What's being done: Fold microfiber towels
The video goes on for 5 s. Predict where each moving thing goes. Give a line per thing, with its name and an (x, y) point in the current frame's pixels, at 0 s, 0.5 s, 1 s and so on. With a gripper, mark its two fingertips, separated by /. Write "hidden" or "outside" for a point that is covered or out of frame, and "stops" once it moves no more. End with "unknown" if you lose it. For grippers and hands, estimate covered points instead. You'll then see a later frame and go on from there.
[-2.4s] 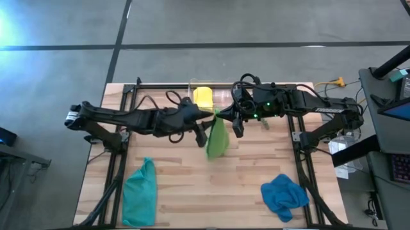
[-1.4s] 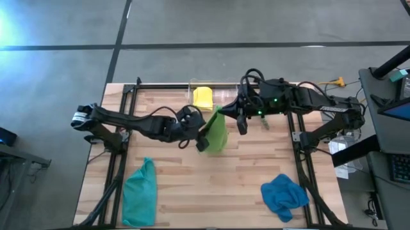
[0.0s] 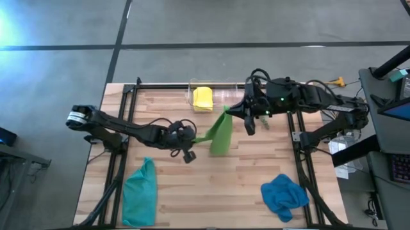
green microfiber towel: (220, 134) (214, 136) (208, 139) (210, 191) (212, 182) (214, 169) (215, 160) stops
robot's left gripper: (195, 141)/(195, 141) (172, 124)/(172, 124) (174, 146)/(174, 146) (168, 185)/(168, 185) (184, 151)/(184, 151) (183, 138)/(183, 138) (180, 116)/(183, 122) (182, 130)/(186, 138) (182, 159)/(183, 165) (181, 173)/(181, 176) (184, 171)/(184, 175)
robot's right gripper: (227, 112)/(227, 112) (243, 109)/(243, 108) (246, 134)/(246, 134) (255, 181)/(255, 181) (249, 157)/(249, 157) (249, 139)/(249, 139) (245, 133)/(247, 131) (243, 127)/(246, 123) (257, 158)/(259, 153) (259, 172)/(260, 168) (250, 172)/(250, 167)

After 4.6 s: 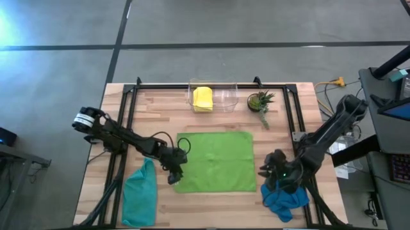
robot's left gripper: (181, 173)/(182, 177) (182, 172)/(182, 176) (161, 183)/(161, 185) (160, 171)/(160, 171) (163, 175)/(163, 175) (164, 180)/(163, 180) (165, 185)/(165, 185) (171, 189)/(171, 189) (176, 188)/(172, 195) (176, 188)/(174, 192) (175, 190)/(175, 190)
robot's right gripper: (258, 173)/(260, 169) (248, 171)/(248, 167) (255, 182)/(254, 175) (257, 184)/(255, 174) (255, 197)/(253, 187) (253, 194)/(252, 185) (252, 192)/(252, 188) stops

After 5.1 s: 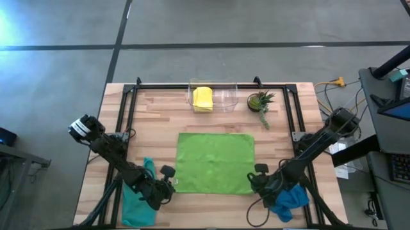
green microfiber towel: (216, 164) (216, 164) (216, 164) (216, 165) (216, 165) (216, 165) (214, 171) (213, 174) (214, 170) (214, 167) (215, 164)
robot's left gripper: (175, 190)/(175, 190) (175, 190)/(175, 190) (176, 191)/(176, 191) (173, 188)/(172, 190) (177, 185)/(173, 194) (175, 189)/(175, 190) (172, 192)/(172, 192) (175, 189)/(175, 189) (173, 175)/(173, 175) (179, 158)/(179, 158) (176, 153)/(176, 153)
robot's right gripper: (255, 193)/(254, 188) (257, 197)/(255, 189) (255, 196)/(254, 191) (254, 194)/(254, 194) (254, 194)/(254, 194) (253, 195)/(253, 195) (255, 196)/(255, 196) (253, 196)/(253, 196) (255, 183)/(255, 183) (251, 162)/(251, 162) (254, 158)/(254, 158)

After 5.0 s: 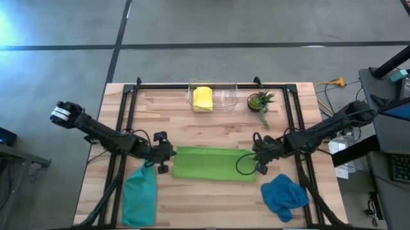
robot's left gripper: (176, 153)/(176, 153) (177, 148)/(177, 148) (177, 144)/(177, 145) (178, 140)/(179, 148) (184, 147)/(186, 154) (186, 148)/(187, 151) (180, 147)/(180, 147) (179, 153)/(179, 154) (183, 166)/(183, 167) (189, 175)/(189, 176) (189, 168)/(189, 168)
robot's right gripper: (254, 158)/(254, 158) (254, 152)/(254, 152) (253, 150)/(253, 149) (251, 147)/(254, 144) (238, 147)/(240, 144) (227, 168)/(228, 166) (229, 167)/(231, 165) (239, 153)/(241, 151) (235, 143)/(237, 141) (232, 141)/(233, 138) (234, 145)/(235, 143)

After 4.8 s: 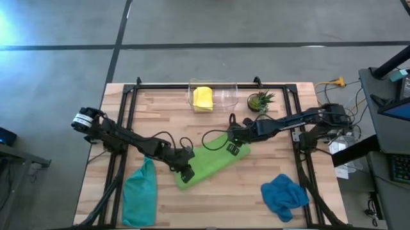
green microfiber towel: (211, 160) (211, 160) (211, 166) (213, 169) (213, 169) (213, 169) (207, 167) (202, 165) stops
robot's left gripper: (194, 173)/(194, 173) (186, 167)/(186, 167) (194, 183)/(194, 183) (202, 185)/(202, 185) (212, 153)/(212, 153) (217, 140)/(217, 140) (204, 137)/(204, 137) (191, 140)/(191, 140) (191, 141)/(191, 141) (182, 189)/(182, 189) (179, 199)/(179, 199)
robot's right gripper: (232, 139)/(234, 137) (238, 154)/(239, 152) (235, 147)/(235, 146) (234, 146)/(235, 145) (240, 151)/(241, 150) (247, 156)/(248, 155) (248, 155)/(249, 154) (248, 154)/(249, 153) (240, 157)/(241, 156) (223, 183)/(223, 182) (210, 203)/(210, 202)

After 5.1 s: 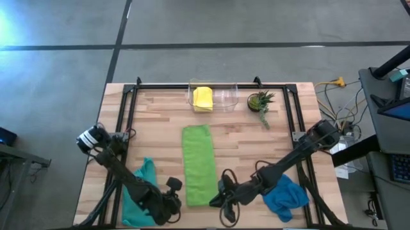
green microfiber towel: (201, 165) (201, 165) (201, 165) (201, 166) (201, 166) (201, 166) (200, 166) (200, 165) (200, 166) (201, 170) (198, 175)
robot's left gripper: (181, 202)/(181, 203) (189, 205)/(186, 212) (193, 201)/(191, 208) (190, 203)/(190, 204) (191, 203)/(191, 203) (190, 203)/(190, 203) (190, 203)/(190, 203) (189, 200)/(189, 200) (189, 199)/(189, 199) (183, 204)/(183, 204) (179, 203)/(179, 203)
robot's right gripper: (210, 204)/(210, 203) (211, 204)/(211, 203) (215, 211)/(215, 209) (216, 209)/(216, 207) (218, 212)/(217, 207) (221, 208)/(218, 200) (222, 203)/(218, 197) (219, 199)/(218, 199) (216, 201)/(216, 201) (215, 207)/(215, 207) (209, 212)/(209, 211)

